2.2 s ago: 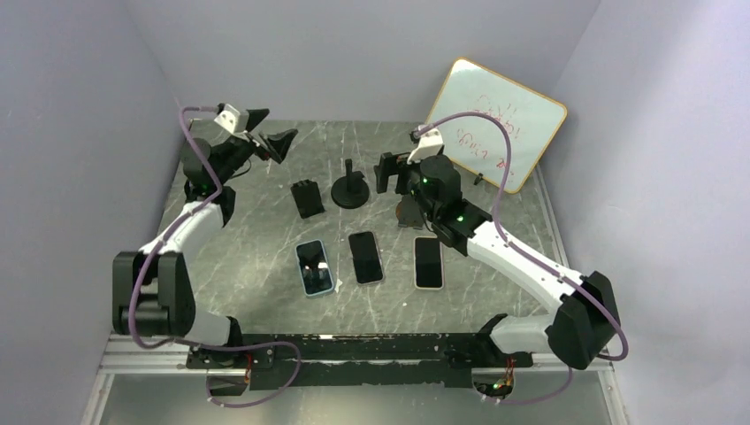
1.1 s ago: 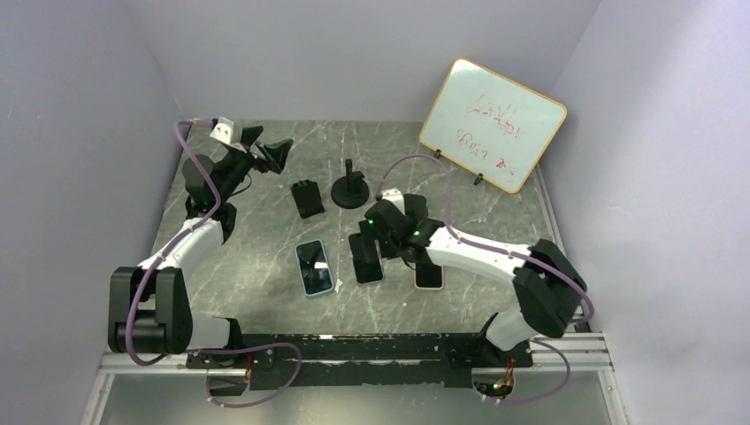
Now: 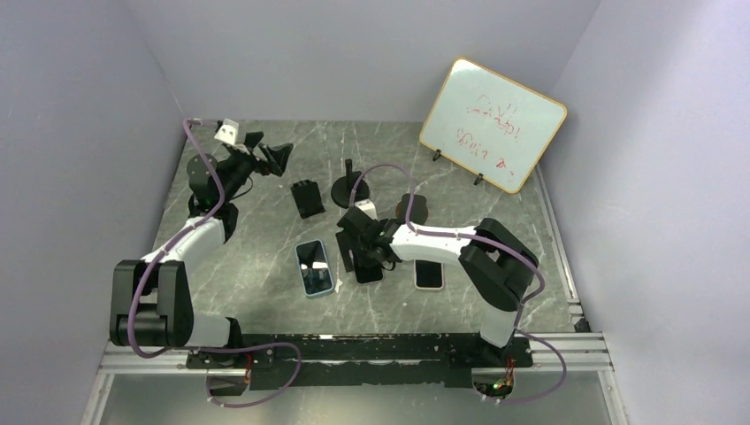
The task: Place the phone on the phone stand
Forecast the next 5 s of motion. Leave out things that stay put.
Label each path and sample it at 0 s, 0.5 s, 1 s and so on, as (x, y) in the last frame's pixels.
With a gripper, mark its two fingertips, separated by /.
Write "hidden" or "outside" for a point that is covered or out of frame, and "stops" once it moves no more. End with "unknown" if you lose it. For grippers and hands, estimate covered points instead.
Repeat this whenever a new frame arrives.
black phone with pale edge: (366, 257) (365, 257) (364, 256) (363, 255) (361, 251) (360, 249) (362, 243) (361, 227) (357, 205) (355, 185) (351, 176)
robot's left gripper: (262, 132)/(290, 143) (301, 152)/(325, 165) (317, 194)/(337, 200) (334, 220)/(349, 220) (348, 232)/(360, 231) (357, 232)/(358, 232) (362, 229)/(363, 229) (362, 213)/(363, 214) (354, 174)/(355, 176) (351, 164)/(352, 165) (348, 154)/(353, 166)
robot's right gripper: (350, 264)/(381, 255) (353, 263)/(377, 255) (354, 257)/(376, 252) (350, 259)/(371, 256) (348, 254)/(369, 251) (347, 253)/(368, 249) (351, 236)/(379, 228) (370, 208)/(396, 201) (364, 219)/(377, 207) (359, 205)/(363, 196) (358, 197)/(359, 196)

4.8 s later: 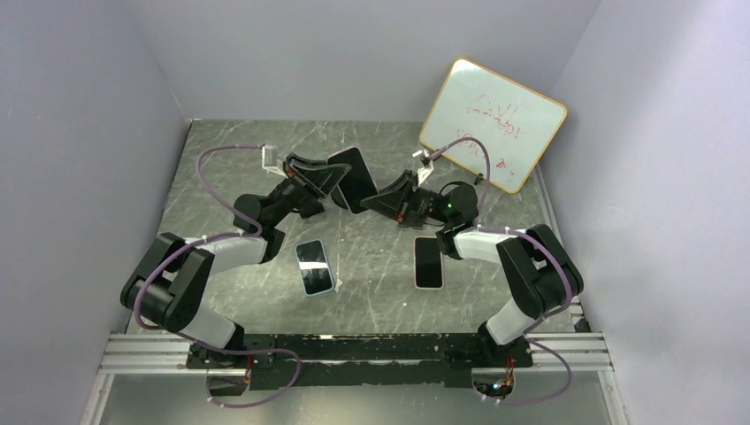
black phone with pale edge: (353, 180) (348, 169) (349, 184) (346, 193) (331, 185) (327, 175) (330, 160) (335, 157) (338, 156) (334, 159) (340, 163)
robot's left gripper: (349, 162)/(350, 164) (349, 154)/(350, 168) (355, 167)/(353, 175) (356, 172)/(354, 180) (345, 146)/(346, 156) (340, 131)/(341, 141) (337, 113)/(339, 122) (349, 109)/(349, 119) (349, 106)/(349, 117) (345, 102)/(345, 112) (356, 120)/(355, 137)
robot's right gripper: (361, 200)/(361, 200) (362, 189)/(363, 188) (364, 203)/(365, 202) (364, 198)/(368, 191) (365, 194)/(379, 179) (369, 189)/(377, 172) (352, 192)/(359, 174) (338, 186)/(352, 167) (332, 181)/(347, 161) (326, 182)/(327, 181) (337, 185)/(338, 183)

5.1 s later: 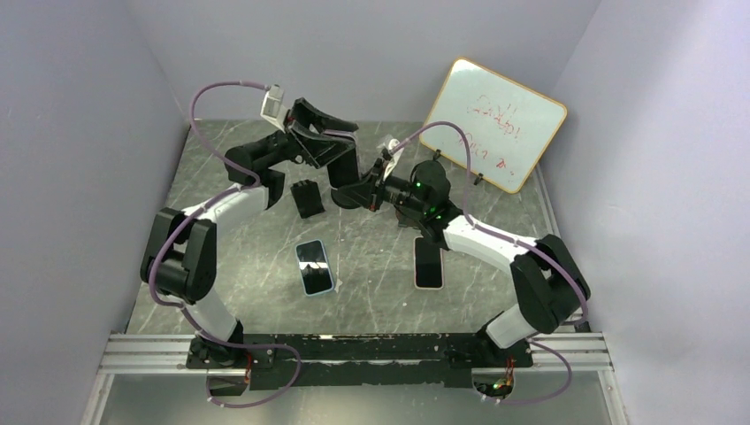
black phone with pale edge: (341, 163) (341, 170) (340, 163) (335, 133) (335, 130) (335, 130) (346, 125) (345, 141) (345, 148) (346, 145) (346, 130)
robot's left gripper: (356, 127)/(355, 143) (353, 149)/(353, 151) (344, 136)/(345, 138) (326, 101)/(327, 103) (325, 98)/(325, 100) (328, 98)/(328, 100) (332, 117)/(333, 136) (342, 147)/(340, 159) (342, 159)/(341, 160) (343, 155)/(343, 157) (345, 138)/(345, 139)
robot's right gripper: (340, 187)/(341, 186) (344, 197)/(345, 195) (351, 184)/(369, 166) (355, 177)/(366, 165) (345, 164)/(352, 148) (330, 144)/(330, 141) (350, 143)/(350, 142) (351, 155)/(351, 154) (350, 166)/(351, 165) stops

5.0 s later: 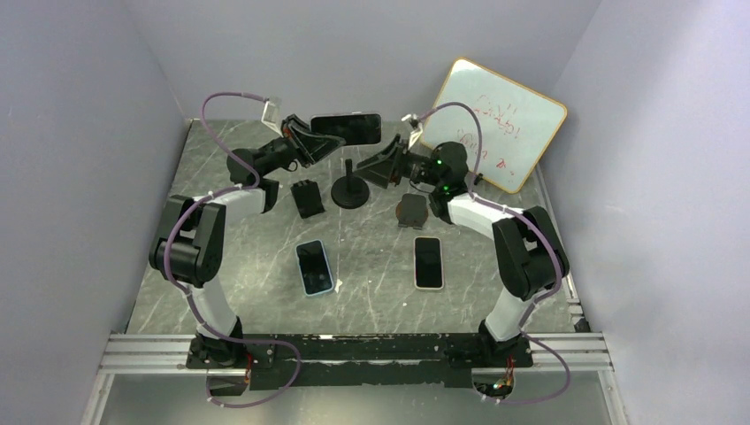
black phone with pale edge: (346, 129) (351, 132) (360, 137) (361, 138) (362, 139) (363, 141) (362, 142) (361, 142) stops
robot's left gripper: (345, 138)/(345, 139) (347, 141)/(348, 142) (359, 146)/(359, 147) (358, 145)/(358, 146) (360, 148)/(360, 149) (360, 150)/(360, 151) (360, 150)/(360, 151) (360, 150)/(360, 151) (356, 147)/(356, 148) stops
robot's right gripper: (355, 171)/(357, 164) (367, 149)/(367, 137) (361, 150)/(361, 136) (360, 148)/(359, 143) (359, 155)/(362, 139) (380, 140)/(376, 130) (388, 129)/(379, 127) (382, 145)/(382, 137) (354, 151)/(359, 140) (370, 160)/(371, 156) (374, 151)/(374, 144)

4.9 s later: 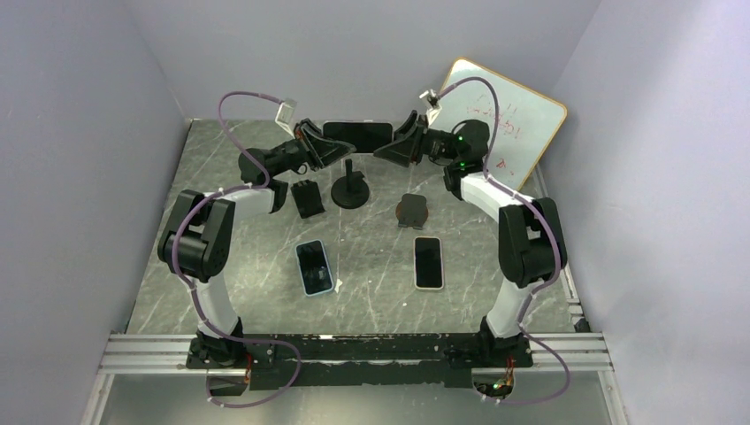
black phone with pale edge: (357, 137) (357, 137) (356, 136) (370, 139) (389, 145) (378, 163) (366, 174) (369, 175) (373, 172) (367, 165) (359, 164)
black round-base phone stand: (349, 187) (349, 187) (349, 187) (349, 187) (349, 187) (349, 187) (350, 186) (357, 179) (362, 176) (360, 180) (358, 181)
robot's left gripper: (356, 146)/(356, 147) (356, 146)/(356, 147) (354, 145)/(354, 146) (352, 144)/(352, 146) (335, 132)/(343, 145) (335, 163)/(342, 176) (346, 161)/(352, 175) (367, 166)/(368, 169) (369, 159)/(369, 163) (367, 165)/(366, 168) (367, 166)/(366, 169)
robot's right gripper: (374, 152)/(374, 145) (368, 147)/(367, 138) (362, 146)/(362, 138) (358, 146)/(358, 144) (390, 156)/(391, 155) (380, 171)/(381, 170) (369, 183)/(369, 182) (369, 185)/(369, 184) (374, 180)/(375, 179) (368, 170)/(369, 168) (360, 169)/(361, 168)

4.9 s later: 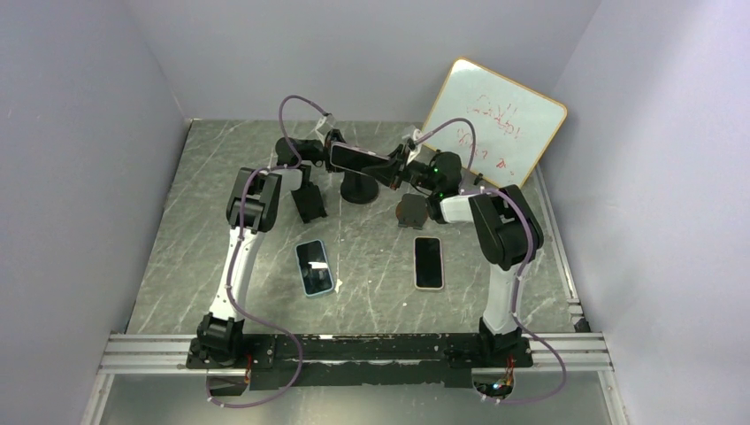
black phone with pale edge: (361, 162) (353, 171) (347, 174) (343, 177) (342, 177) (342, 176) (343, 176) stops
black round-base phone stand: (359, 181) (357, 181) (353, 179) (348, 176) (345, 174) stops
robot's left gripper: (367, 165)/(366, 168) (366, 166)/(365, 169) (364, 165)/(363, 169) (358, 163)/(358, 167) (355, 159)/(355, 163) (352, 157)/(353, 161) stops
robot's right gripper: (363, 168)/(363, 166) (354, 179)/(355, 177) (350, 183)/(351, 182) (344, 188)/(345, 187) (343, 191)/(344, 190) (344, 190)/(345, 189) (343, 187)/(344, 186) (351, 193)/(366, 186) (348, 193)/(370, 169) (362, 204)/(379, 176) (351, 197)/(364, 168)

